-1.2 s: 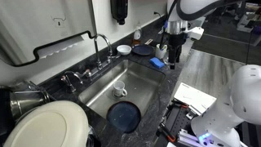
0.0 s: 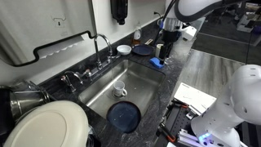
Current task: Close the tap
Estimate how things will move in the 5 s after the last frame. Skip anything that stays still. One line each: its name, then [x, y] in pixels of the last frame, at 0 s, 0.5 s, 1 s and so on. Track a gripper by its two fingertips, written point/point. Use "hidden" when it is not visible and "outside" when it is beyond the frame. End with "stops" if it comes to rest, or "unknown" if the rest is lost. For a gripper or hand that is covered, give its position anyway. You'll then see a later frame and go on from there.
black two-finger robot gripper: [162, 64]/[167, 58] [145, 61]/[151, 55] [141, 58]/[147, 53] [136, 56]/[141, 51] [130, 54]/[136, 49] [126, 53]/[130, 49] [121, 54]/[125, 50] [119, 56]/[121, 52] [121, 55]/[119, 51] stops

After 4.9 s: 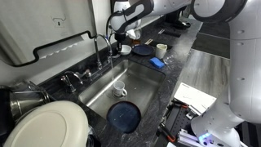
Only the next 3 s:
black two-finger robot gripper: [119, 54]/[119, 51] [119, 53]/[118, 50] [119, 52]/[118, 50] [119, 51]/[117, 50] [119, 51]/[116, 50] [119, 50]/[115, 49] [120, 48]/[113, 46]

